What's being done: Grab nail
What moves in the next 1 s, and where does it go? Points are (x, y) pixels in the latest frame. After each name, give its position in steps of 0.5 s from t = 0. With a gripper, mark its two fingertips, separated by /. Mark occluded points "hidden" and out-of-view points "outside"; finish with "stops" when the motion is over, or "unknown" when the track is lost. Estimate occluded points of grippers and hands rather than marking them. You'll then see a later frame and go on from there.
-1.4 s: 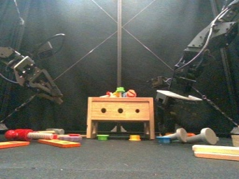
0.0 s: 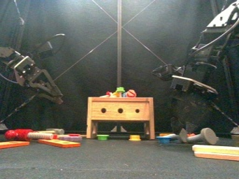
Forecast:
right gripper: (176, 133)/(190, 132) (177, 139)/(191, 137) (179, 141)/(187, 138)

